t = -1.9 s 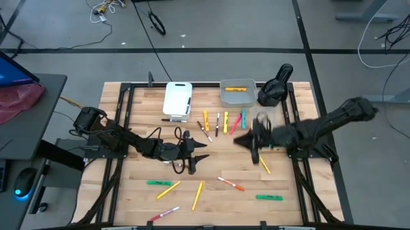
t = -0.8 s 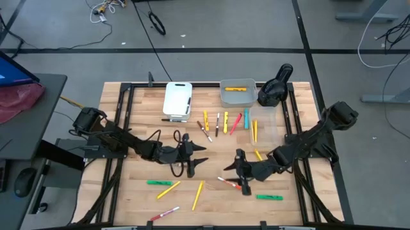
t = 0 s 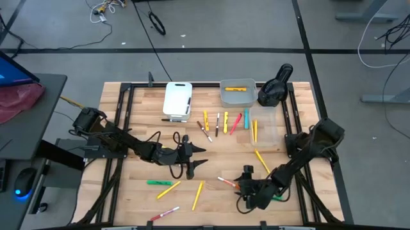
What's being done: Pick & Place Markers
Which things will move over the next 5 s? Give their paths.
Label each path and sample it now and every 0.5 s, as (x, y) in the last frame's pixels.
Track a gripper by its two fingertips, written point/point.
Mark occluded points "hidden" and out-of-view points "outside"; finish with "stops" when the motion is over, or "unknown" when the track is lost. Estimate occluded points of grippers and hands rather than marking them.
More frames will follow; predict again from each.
orange-capped white marker: (231, 184) (230, 185) (227, 173) (225, 172) (225, 172) (221, 171) (191, 130) hidden hidden hidden hidden
robot's left gripper: (206, 150)/(208, 160) (206, 157)/(207, 168) (219, 166)/(217, 176) (222, 165)/(219, 176) (220, 167)/(219, 173) (216, 169)/(216, 170) (185, 129)/(186, 130) (170, 98)/(172, 98) (176, 99)/(178, 100) (178, 99)/(182, 102) (190, 107)/(194, 112)
robot's right gripper: (235, 192)/(234, 181) (236, 185)/(237, 182) (231, 174)/(231, 173) (227, 173)/(227, 172) (225, 174)/(226, 172) (224, 175)/(225, 171) (223, 170)/(225, 164) stops

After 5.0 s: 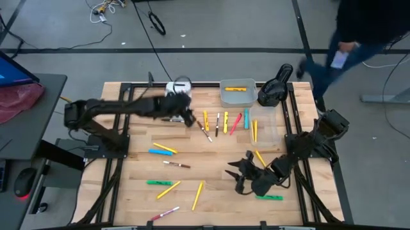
thin yellow marker: (197, 196) (197, 196) (197, 196) (197, 196) (197, 195) (198, 192) (199, 190) (198, 190) (198, 191) (214, 177) (222, 176)
robot's left gripper: (190, 107)/(194, 112) (191, 153)/(194, 160) (180, 184)/(181, 192) (197, 180)/(200, 192) (201, 177)/(203, 188) (203, 173)/(204, 178) (214, 171)/(214, 174) (200, 186)/(199, 196) (199, 186)/(198, 190) (217, 172)/(217, 173) (225, 175)/(225, 177)
robot's right gripper: (225, 170)/(228, 164) (233, 184)/(234, 175) (238, 182)/(238, 175) (238, 181)/(238, 176) (238, 181)/(238, 175) (238, 181)/(238, 175) (238, 180)/(238, 175) (238, 180)/(238, 175) (237, 179)/(238, 174) (233, 180)/(234, 173) (225, 178)/(228, 167)

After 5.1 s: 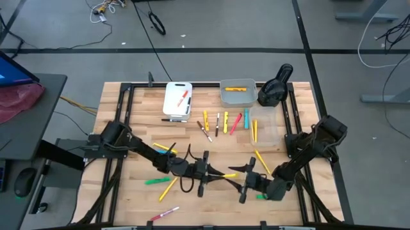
thin yellow marker: (222, 176) (228, 174) (243, 157) (252, 145) (261, 133) (263, 130) (265, 130) (266, 129) hidden hidden (265, 130)
robot's left gripper: (225, 177)/(225, 178) (225, 176)/(225, 179) (224, 166)/(224, 175) (224, 165)/(224, 173) (224, 164)/(224, 173) (224, 164)/(224, 172) (206, 146)/(208, 154) (180, 120)/(185, 126) (178, 118)/(182, 124) (181, 145)/(181, 153) (166, 157)/(167, 164)
robot's right gripper: (225, 178)/(228, 167) (227, 179)/(227, 177) (248, 146)/(248, 144) (266, 123)/(268, 122) (260, 126)/(261, 125) (260, 126)/(262, 125) (259, 122)/(261, 121) (254, 121)/(260, 117) (238, 126)/(242, 119) (228, 137)/(229, 128) (221, 153)/(222, 144)

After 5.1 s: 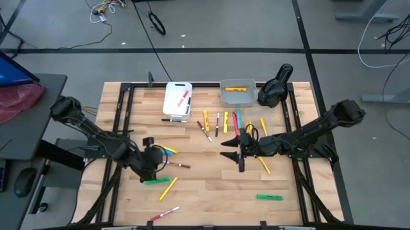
blue highlighter: (161, 152) (161, 152) (163, 156) (176, 160) (184, 153) (184, 153) (184, 153) (203, 134) (227, 107) hidden (237, 95)
robot's left gripper: (162, 156)/(163, 162) (157, 151)/(158, 158) (156, 158)/(157, 160) (174, 159)/(175, 162) (181, 154)/(181, 157) (181, 154)/(181, 157) (181, 153)/(181, 157) (182, 146)/(183, 158) (182, 143)/(183, 154) stops
robot's right gripper: (220, 153)/(221, 144) (220, 153)/(221, 144) (220, 153)/(221, 144) (215, 162)/(215, 153) (198, 158)/(199, 147) (194, 158)/(194, 147) (194, 152)/(194, 150) (208, 139)/(208, 137) (242, 94)/(243, 93) (238, 95)/(240, 93) (239, 99)/(242, 97)

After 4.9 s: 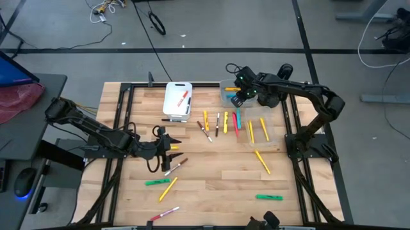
green highlighter: (158, 182) (158, 182) (158, 182) (158, 182) (158, 182) (158, 182) (156, 184) (158, 181) (163, 172) (183, 159) (200, 149)
brown-capped white marker: (176, 167) (176, 167) (176, 167) (176, 167) (176, 167) (176, 167) (176, 167) (176, 165) (177, 161) (178, 159) (179, 158)
robot's left gripper: (182, 142)/(183, 153) (182, 142)/(183, 153) (182, 142)/(184, 153) (180, 146)/(181, 156) (167, 158)/(168, 168) (158, 178)/(158, 189) (153, 183)/(154, 193) (153, 182)/(153, 189) (158, 174)/(158, 176) (190, 154)/(191, 157) (199, 149)/(200, 152)
robot's right gripper: (238, 97)/(240, 96) (237, 95)/(242, 91) (217, 98)/(220, 91) (214, 156)/(213, 149) (228, 173)/(228, 168) (226, 167)/(227, 160) (225, 165)/(226, 156) (225, 164)/(226, 156) (222, 161)/(224, 152) (218, 157)/(220, 148) (217, 153)/(218, 143)

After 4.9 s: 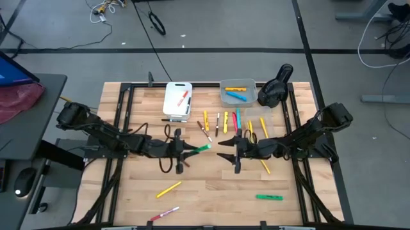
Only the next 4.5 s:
green highlighter: (200, 149) (201, 149) (200, 149) (205, 146) hidden hidden hidden hidden hidden (238, 93)
robot's left gripper: (199, 149)/(199, 152) (200, 149)/(200, 152) (200, 149)/(200, 152) (200, 148)/(200, 153) (199, 141)/(201, 152) (199, 142)/(200, 153) (198, 142)/(200, 153) (198, 142)/(200, 153) (188, 134)/(190, 145) (175, 148)/(174, 158)
robot's right gripper: (217, 153)/(218, 144) (215, 155)/(215, 144) (206, 153)/(207, 143) (206, 148)/(206, 145) (220, 117)/(221, 115) (229, 89)/(230, 87) (233, 91)/(235, 87) (228, 99)/(232, 93) (214, 147)/(214, 140) (220, 160)/(220, 154)

